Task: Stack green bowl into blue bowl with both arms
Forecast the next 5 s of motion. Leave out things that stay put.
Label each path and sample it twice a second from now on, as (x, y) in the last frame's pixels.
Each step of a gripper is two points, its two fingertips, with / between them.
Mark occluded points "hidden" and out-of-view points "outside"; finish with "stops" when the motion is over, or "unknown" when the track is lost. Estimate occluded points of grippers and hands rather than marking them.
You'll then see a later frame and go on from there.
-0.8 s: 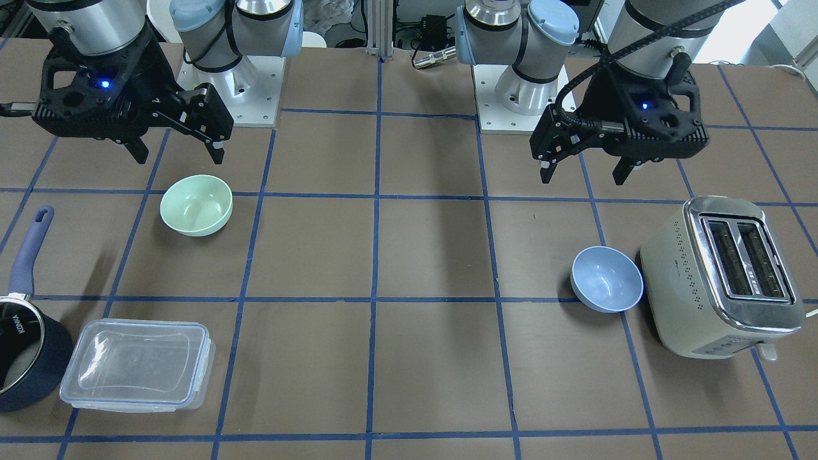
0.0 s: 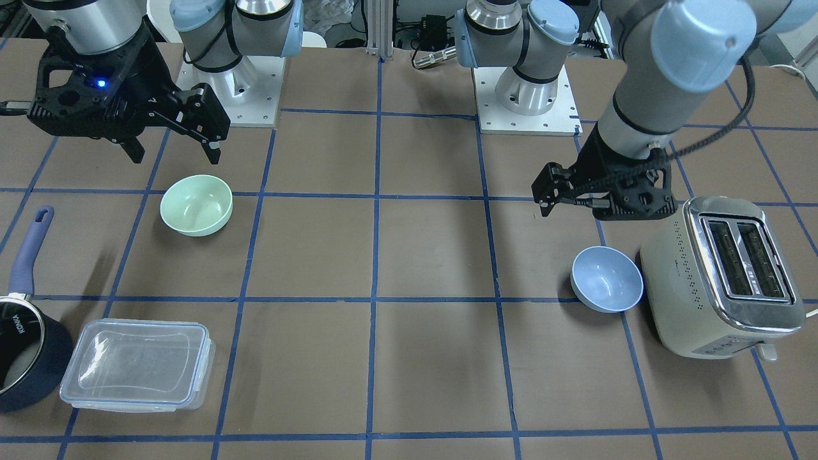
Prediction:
green bowl: (196, 206) (196, 206) (196, 206) (196, 206) (196, 206) (196, 206) (196, 206) (196, 206) (196, 206) (200, 212) (210, 229)
blue bowl: (606, 279) (606, 279) (595, 279) (563, 281) (530, 283) (460, 277) (395, 270) (389, 271) (382, 273) stops
robot's left gripper: (602, 210)/(546, 211) (600, 253)/(554, 253) (593, 277)/(552, 274) (575, 283)/(567, 282) (507, 287)/(504, 287) (396, 278)/(393, 278) (358, 279)/(356, 279) (383, 287)/(363, 291) (524, 263)/(462, 266) (607, 187)/(539, 185) (604, 168)/(538, 166)
robot's right gripper: (214, 159)/(145, 158) (214, 158)/(145, 157) (215, 158)/(145, 157) (215, 158)/(146, 157) (215, 158)/(146, 157) (195, 164)/(125, 166) (133, 180)/(69, 182) (151, 197)/(100, 196) (184, 205)/(142, 202) (186, 204)/(165, 203) (169, 217)/(167, 217)

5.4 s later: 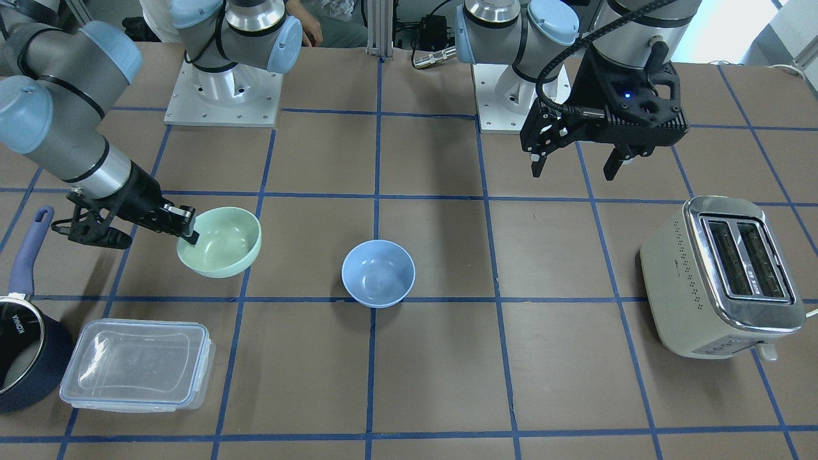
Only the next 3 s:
green bowl: (219, 241) (276, 252) (334, 262) (378, 270) stops
robot's right gripper: (198, 239)/(196, 239) (295, 249)/(293, 248) (343, 256)/(341, 255) (347, 262)/(318, 256) (299, 226)/(250, 217) (257, 164)/(194, 157) (252, 149)/(184, 148)

